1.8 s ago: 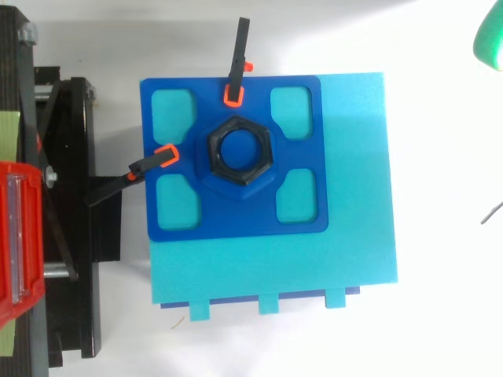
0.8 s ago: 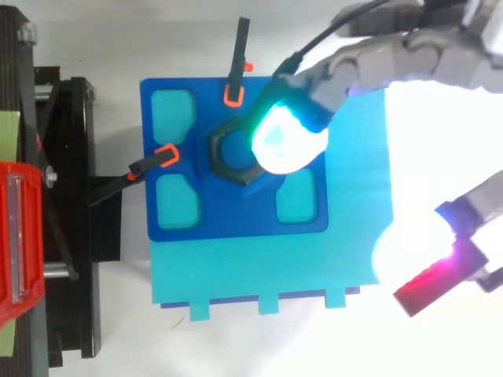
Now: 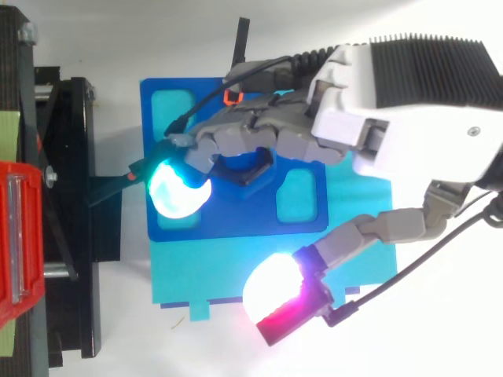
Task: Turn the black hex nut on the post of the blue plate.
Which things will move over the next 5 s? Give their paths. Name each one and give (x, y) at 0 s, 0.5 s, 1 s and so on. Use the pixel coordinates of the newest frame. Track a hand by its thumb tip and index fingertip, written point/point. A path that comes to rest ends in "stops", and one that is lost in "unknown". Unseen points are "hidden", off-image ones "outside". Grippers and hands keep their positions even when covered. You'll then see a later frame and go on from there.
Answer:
five-fingered robot hand: (252, 317)/(167, 207) (237, 304)/(159, 201) (227, 286)/(155, 191) (233, 256)/(167, 164) (241, 238)/(184, 153) (250, 212)/(192, 130) (258, 187)/(200, 107) (252, 183)/(190, 99) (223, 232)/(159, 141) (207, 282)/(153, 194) (221, 272)/(170, 189)

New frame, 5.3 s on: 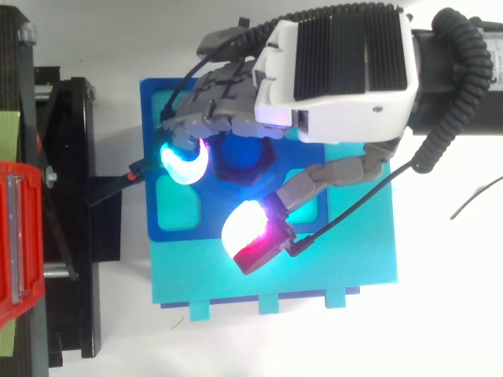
five-fingered robot hand: (231, 253)/(181, 175) (246, 209)/(192, 136) (248, 195)/(192, 122) (232, 227)/(175, 146) (220, 255)/(164, 167) (228, 267)/(174, 181) (238, 261)/(185, 180) (249, 238)/(192, 160) (269, 188)/(213, 118) (262, 181)/(199, 104) (250, 222)/(189, 141)

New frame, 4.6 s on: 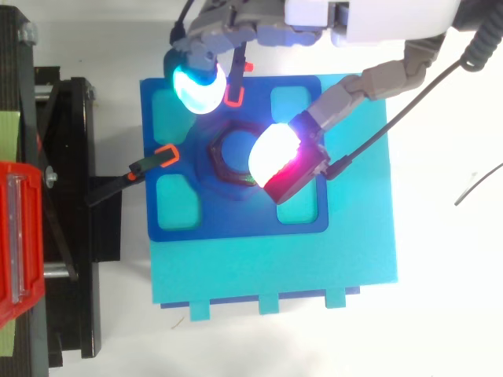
five-fingered robot hand: (259, 182)/(194, 103) (248, 232)/(188, 150) (243, 258)/(185, 176) (249, 240)/(191, 161) (261, 194)/(202, 118) (252, 184)/(189, 105) (225, 237)/(161, 148) (225, 256)/(165, 168) (234, 264)/(177, 178) (237, 240)/(182, 158) (246, 216)/(190, 137)

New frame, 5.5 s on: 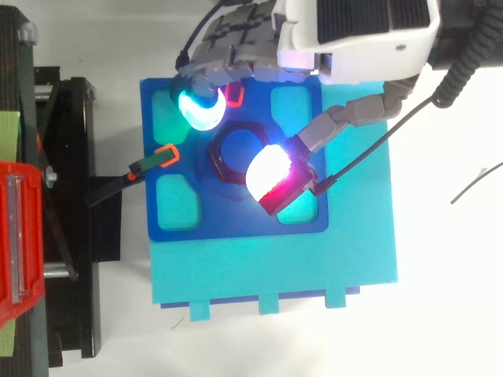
five-fingered robot hand: (255, 196)/(199, 121) (244, 207)/(179, 123) (237, 244)/(172, 157) (236, 265)/(173, 178) (244, 249)/(184, 167) (253, 221)/(193, 144) (253, 220)/(193, 141) (250, 227)/(191, 145) (247, 233)/(189, 149) (247, 241)/(187, 157) (258, 217)/(199, 137)

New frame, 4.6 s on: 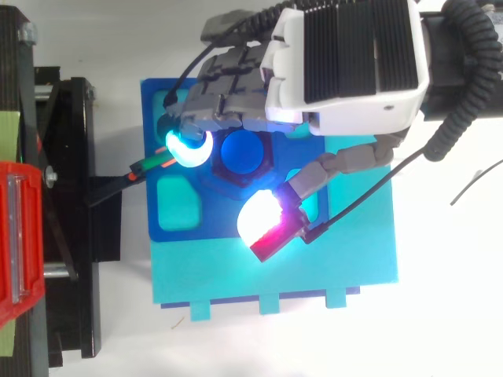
five-fingered robot hand: (247, 243)/(186, 159) (260, 211)/(202, 132) (270, 178)/(211, 103) (261, 177)/(196, 96) (241, 220)/(176, 134) (227, 268)/(166, 180) (233, 268)/(176, 183) (239, 263)/(184, 181) (247, 236)/(188, 157) (257, 207)/(196, 131) (264, 189)/(201, 114)

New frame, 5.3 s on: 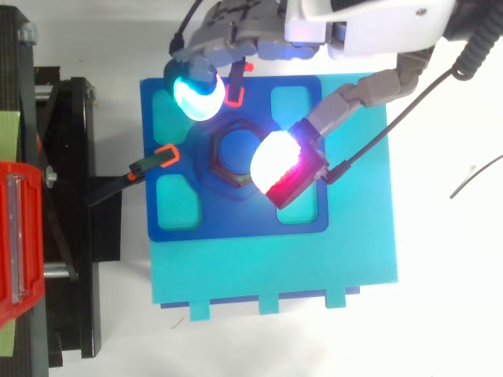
five-fingered robot hand: (262, 189)/(195, 111) (244, 216)/(187, 134) (239, 235)/(185, 151) (240, 249)/(187, 166) (248, 229)/(191, 147) (266, 186)/(209, 109) (255, 199)/(193, 112) (233, 265)/(175, 168) (229, 284)/(175, 187) (231, 288)/(180, 194) (232, 282)/(181, 191)

